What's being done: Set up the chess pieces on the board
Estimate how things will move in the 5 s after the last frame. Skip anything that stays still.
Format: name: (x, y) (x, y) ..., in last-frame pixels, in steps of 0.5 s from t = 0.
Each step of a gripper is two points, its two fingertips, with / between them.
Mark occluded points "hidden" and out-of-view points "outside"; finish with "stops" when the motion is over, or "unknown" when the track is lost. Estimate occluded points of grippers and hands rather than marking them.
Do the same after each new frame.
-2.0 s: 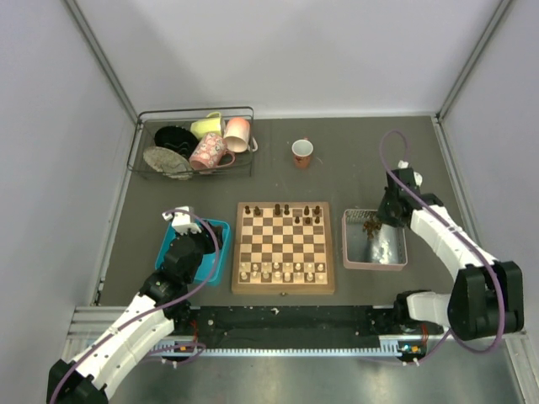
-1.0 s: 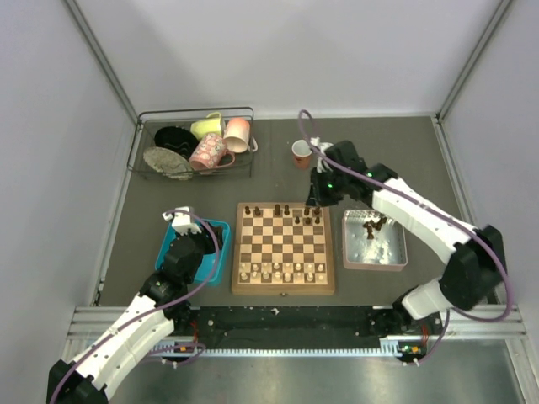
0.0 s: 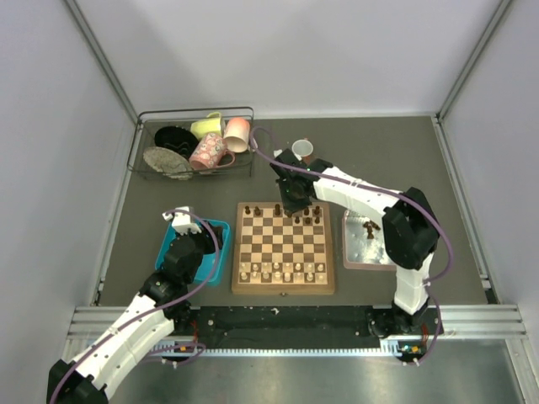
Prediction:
robot's right gripper: (289, 212)/(291, 211) (286, 214)/(288, 214) (288, 216)/(289, 215) (287, 218)/(289, 218) (285, 219)/(290, 218) (284, 218)/(288, 217) (285, 211)/(292, 209) (312, 209)/(321, 209) (374, 220)/(383, 223) (367, 222)/(374, 225) (366, 223)/(370, 224)

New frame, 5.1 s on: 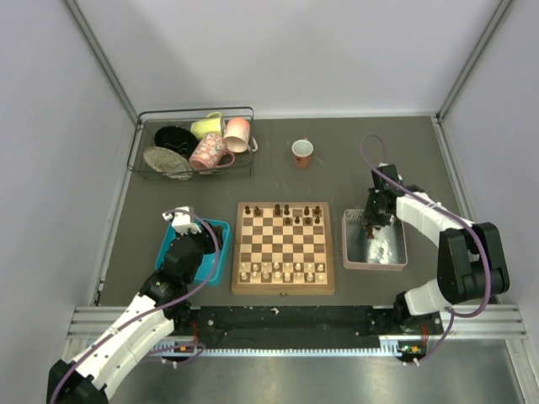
dark chess pawn: (367, 225) (369, 223) (353, 216) (303, 203) (276, 217) (277, 220) stops
robot's right gripper: (366, 222)/(370, 223) (367, 222)/(369, 222) (368, 212)/(369, 213) (300, 200)/(301, 200) (276, 214)/(278, 214) (277, 217)/(279, 217) (278, 219)/(279, 219) (276, 218)/(279, 218) (274, 219)/(280, 218) (283, 209)/(291, 208) (359, 220)/(367, 223)

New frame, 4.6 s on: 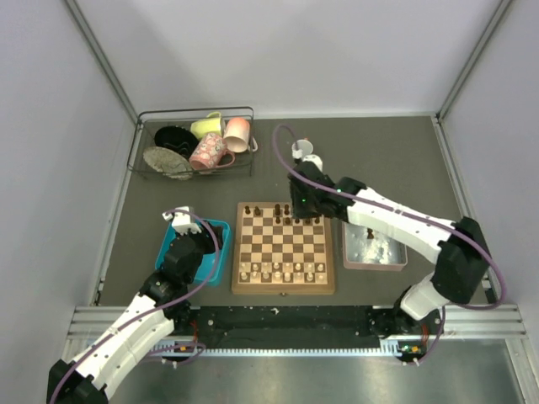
dark chess bishop: (370, 233) (370, 233) (370, 233) (356, 234) (339, 234) (319, 237) (294, 255) (289, 262) (288, 264) (288, 264) (283, 254)
robot's left gripper: (207, 228)/(220, 226) (207, 228)/(220, 226) (207, 228)/(220, 226) (207, 228)/(220, 226) (209, 227)/(221, 226) (225, 211)/(237, 215) (269, 238)/(272, 251) (282, 247)/(283, 262) (286, 252)/(287, 261) (288, 258)/(288, 263) (289, 260)/(289, 262)
robot's right gripper: (294, 211)/(302, 210) (368, 228)/(376, 230) (371, 230)/(378, 232) (370, 232)/(375, 233) (369, 225)/(371, 225) (319, 236)/(320, 235) (293, 262)/(293, 260) (292, 265)/(292, 264) stops

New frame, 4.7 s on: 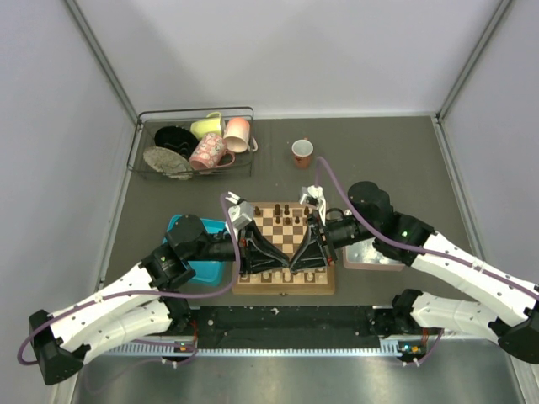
dark chess bishop: (288, 264) (279, 245) (269, 225) (266, 215) (268, 209) hidden hidden hidden hidden hidden hidden
robot's left gripper: (289, 260)/(289, 262) (285, 250)/(285, 252) (267, 219)/(269, 221) (260, 200)/(262, 200) (266, 201)/(268, 202) (265, 204)/(267, 205) (266, 204)/(268, 205) (266, 206)/(268, 207) (266, 206)/(268, 207) stops
robot's right gripper: (289, 266)/(288, 265) (291, 256)/(294, 245) (315, 228)/(326, 217) (318, 236)/(331, 226) stops

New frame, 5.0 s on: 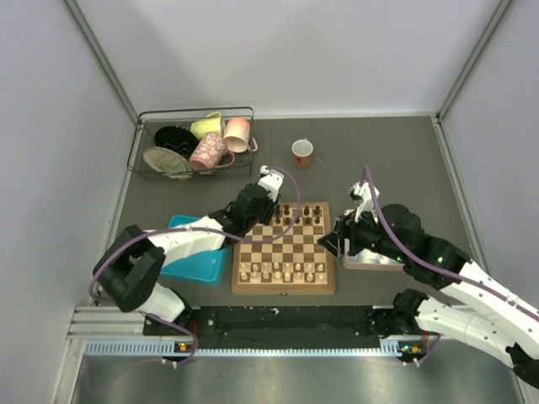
dark chess bishop: hidden hidden hidden (376, 225) (376, 225) (376, 225) (376, 224) (374, 220) (360, 214) hidden hidden
robot's left gripper: (264, 202)/(272, 206) (256, 190)/(265, 194) (247, 200)/(257, 204) (243, 208)/(252, 212) (243, 209)/(252, 213) (243, 209)/(252, 213) (243, 211)/(252, 215) (243, 212)/(253, 215) (241, 221)/(250, 224) (236, 226)/(245, 229) (234, 229)/(243, 231)
robot's right gripper: (319, 238)/(333, 229) (363, 205)/(379, 210) (376, 216)/(387, 220) (379, 217)/(387, 220) (380, 220)/(386, 223) (381, 223)/(383, 224) (380, 223)/(383, 224) (378, 217)/(381, 218) (371, 214)/(374, 214) (323, 222)/(325, 222) (317, 236)/(320, 235)

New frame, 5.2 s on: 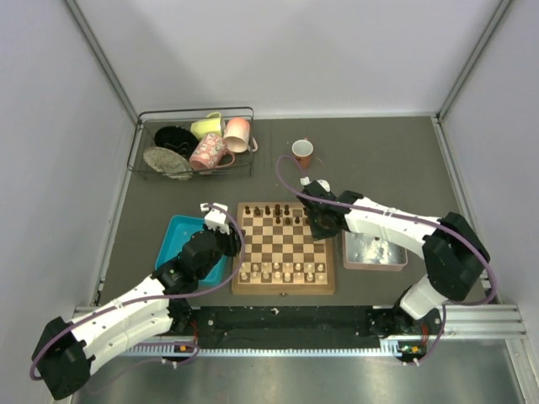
robot's right gripper: (317, 236)/(320, 235) (311, 237)/(321, 235) (314, 234)/(320, 233) (317, 233)/(319, 233) (315, 226)/(317, 225) (296, 199)/(298, 198) (295, 204)/(297, 203) stops

